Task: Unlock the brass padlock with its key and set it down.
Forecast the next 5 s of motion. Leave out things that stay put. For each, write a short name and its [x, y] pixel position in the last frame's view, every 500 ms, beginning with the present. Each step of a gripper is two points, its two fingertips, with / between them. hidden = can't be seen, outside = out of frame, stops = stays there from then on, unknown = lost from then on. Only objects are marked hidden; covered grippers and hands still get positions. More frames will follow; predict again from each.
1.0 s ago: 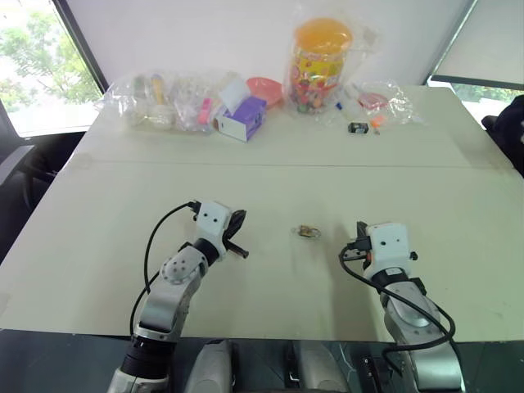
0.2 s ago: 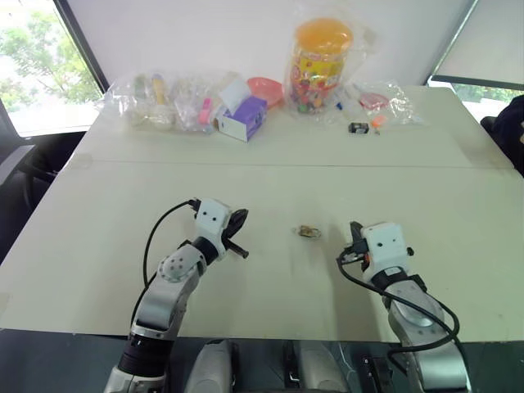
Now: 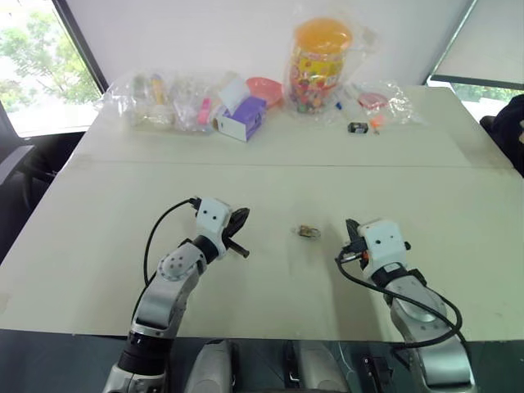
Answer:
brass padlock: [309, 232] [309, 232] [309, 232] [302, 225] [295, 216] [290, 210] [289, 208] [290, 207] [294, 204] [291, 206] [287, 208]
small silver key: [296, 230] [296, 230] [296, 230] [289, 224] [280, 216] [276, 210] [275, 209] [276, 208] [281, 204] [278, 206] [274, 208]
left gripper: [247, 208]/[250, 210] [251, 213]/[253, 215] [245, 201]/[246, 203] [252, 200]/[254, 204] [262, 199]/[265, 204] [269, 194]/[274, 208] [271, 197]/[277, 213] [277, 205]/[279, 210] [282, 202]/[282, 205] [280, 204]/[281, 208] [277, 207]/[278, 212]
right gripper: [349, 219]/[346, 220] [331, 199]/[316, 223] [309, 214]/[300, 244] [299, 210]/[294, 233] [288, 206]/[286, 222] [283, 202]/[283, 215] [281, 200]/[282, 214] [282, 199]/[284, 214] [286, 196]/[286, 210] [283, 198]/[283, 213] [278, 199]/[278, 215]

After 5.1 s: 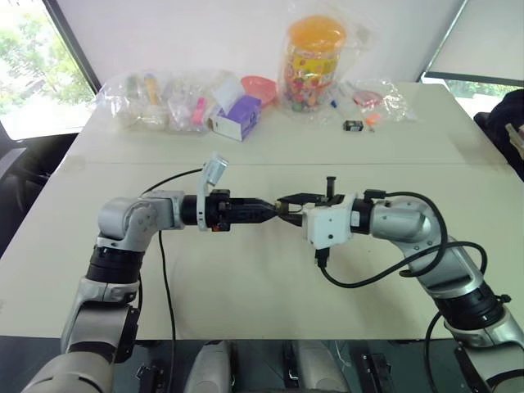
brass padlock: [286, 208] [286, 208] [286, 208] [285, 206] [281, 205] [280, 205] [279, 207] [284, 208] [290, 209] [300, 218] [292, 217]
small silver key: [273, 209] [273, 209] hidden hidden hidden hidden hidden hidden hidden hidden [281, 223]
left gripper: [276, 207]/[278, 213] [274, 205]/[278, 212] [284, 205]/[291, 211] [286, 205]/[290, 209] [279, 203]/[282, 207] [278, 204]/[281, 209] [278, 205]/[282, 210] [283, 205]/[287, 210] [289, 205]/[292, 210] [296, 214]/[301, 219] [263, 212]/[277, 228]
right gripper: [277, 200]/[278, 215] [277, 200]/[278, 215] [278, 200]/[279, 215] [278, 198]/[278, 214] [284, 190]/[283, 236] [287, 192]/[286, 197] [282, 199]/[281, 203] [299, 217]/[297, 220] [319, 237]/[318, 241] [340, 226]/[339, 229] [344, 228]/[343, 232]

